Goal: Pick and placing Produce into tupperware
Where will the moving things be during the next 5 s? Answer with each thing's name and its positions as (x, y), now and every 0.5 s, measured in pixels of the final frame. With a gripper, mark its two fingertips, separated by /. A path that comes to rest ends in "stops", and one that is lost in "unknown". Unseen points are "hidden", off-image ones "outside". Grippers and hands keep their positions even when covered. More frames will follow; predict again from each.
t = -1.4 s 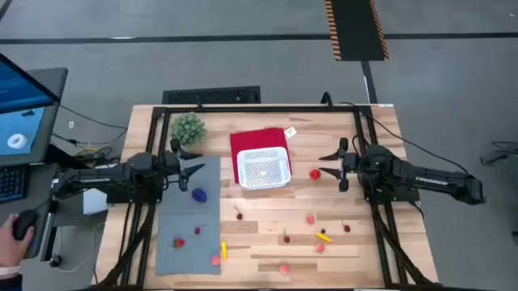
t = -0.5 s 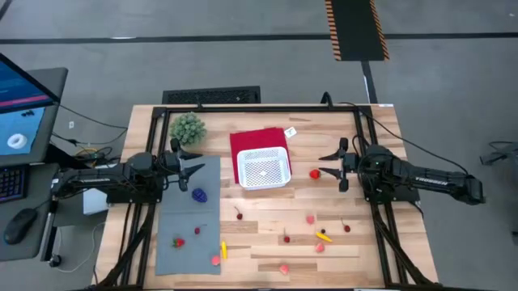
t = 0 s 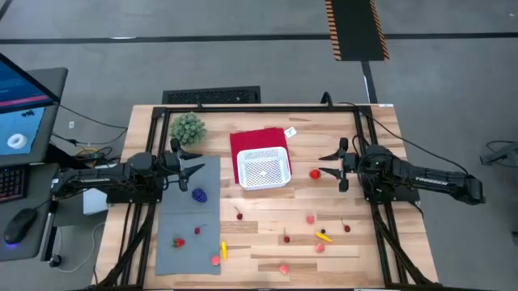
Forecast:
red strawberry: (315, 174) (315, 174) (315, 174) (315, 174) (315, 174) (315, 174) (315, 174) (315, 174) (315, 174) hidden (295, 162)
robot's right gripper: (318, 168)/(319, 159) (318, 168)/(319, 159) (319, 163)/(319, 156) (320, 165)/(319, 158) (318, 181)/(317, 172) (323, 177)/(327, 170) (329, 178)/(332, 171) (325, 177)/(327, 169) (325, 172)/(325, 172) (318, 173)/(318, 173) (306, 164)/(306, 164)

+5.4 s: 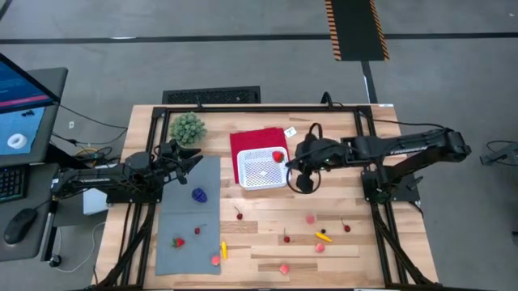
red strawberry: (278, 157) (270, 169) (287, 162) (282, 158) (277, 154) (271, 153) (262, 154) (255, 171) stops
robot's right gripper: (284, 168)/(284, 168) (279, 179)/(279, 178) (291, 174)/(291, 174) (291, 167)/(291, 167) (281, 164)/(281, 163) (272, 160)/(272, 160) (265, 162)/(265, 162) (263, 163)/(265, 159) (278, 158)/(279, 153) (301, 184)/(301, 179) (308, 209)/(310, 203)

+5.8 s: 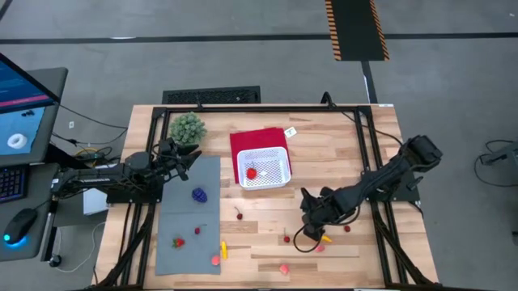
small pink peach: hidden hidden hidden (296, 206) (305, 198) (321, 184) (336, 170) (334, 180) (328, 165) (328, 148) (326, 157)
robot's right gripper: (310, 222)/(314, 212) (309, 224)/(312, 216) (306, 223)/(309, 217) (298, 216)/(299, 210) (301, 195)/(302, 188) (325, 175)/(325, 168) (337, 175)/(337, 169) (334, 185)/(333, 179) (328, 165)/(328, 162) (328, 151)/(328, 149) (326, 161)/(327, 155)

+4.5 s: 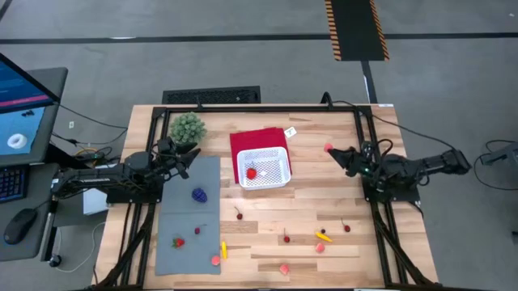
small pink peach: (328, 148) (326, 157) (325, 159) (323, 145) (284, 156) (275, 158) (266, 159) (261, 160) stops
robot's left gripper: (197, 144)/(201, 149) (197, 144)/(201, 149) (197, 144)/(201, 149) (197, 144)/(201, 150) (197, 144)/(201, 149) (198, 144)/(201, 150) (199, 146)/(202, 152) (199, 147)/(202, 152) (202, 152)/(204, 159) (201, 154)/(202, 161) (203, 168)/(204, 175)
robot's right gripper: (328, 151)/(328, 149) (326, 161)/(327, 155) (324, 163)/(326, 156) (321, 148)/(324, 142) (282, 160)/(284, 154) (272, 158)/(274, 153) (270, 166)/(274, 158) (271, 164)/(273, 150) (311, 197)/(303, 179) (315, 205)/(310, 188) (310, 209)/(306, 194)

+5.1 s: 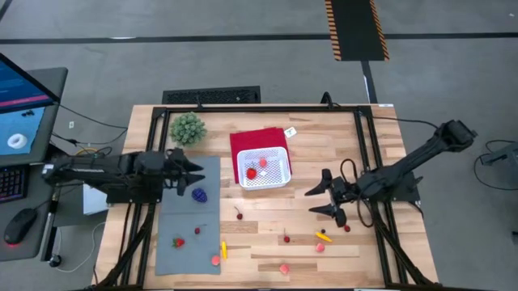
purple grape bunch: (199, 195) (199, 195) hidden hidden hidden hidden hidden (218, 182) (213, 177) (205, 169) (205, 164)
robot's left gripper: (204, 169)/(206, 177) (203, 177)/(205, 189) (200, 186)/(200, 198) (198, 190)/(197, 202) (201, 192)/(201, 204) (200, 193)/(200, 201) (205, 186)/(205, 194) (217, 180)/(217, 188) (203, 171)/(203, 180) (201, 168)/(202, 174) (202, 165)/(203, 168)
robot's right gripper: (309, 210)/(305, 195) (304, 215)/(300, 200) stops

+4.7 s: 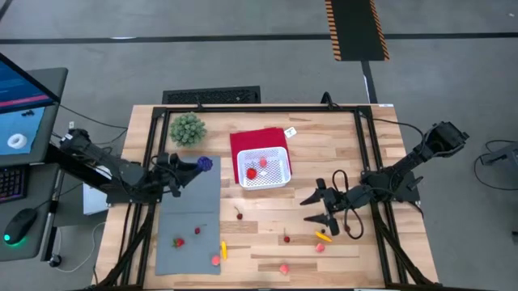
purple grape bunch: (205, 164) (205, 163) (202, 158) (214, 159) (226, 161) (236, 162) (251, 162) (257, 161) (261, 168) (264, 172) (265, 173)
robot's left gripper: (201, 165)/(202, 170) (202, 165)/(203, 169) (198, 157)/(200, 163) (212, 158)/(214, 165) (221, 159)/(223, 165) (231, 160)/(233, 167) (246, 160)/(247, 166) (253, 159)/(255, 165) (248, 159)/(252, 166) (250, 155)/(254, 167) (228, 157)/(229, 172)
robot's right gripper: (304, 219)/(300, 204) (304, 219)/(300, 204) (301, 213)/(298, 198) (299, 195)/(298, 179) (316, 177)/(318, 160) (325, 177)/(325, 161) (325, 179)/(325, 164) stops

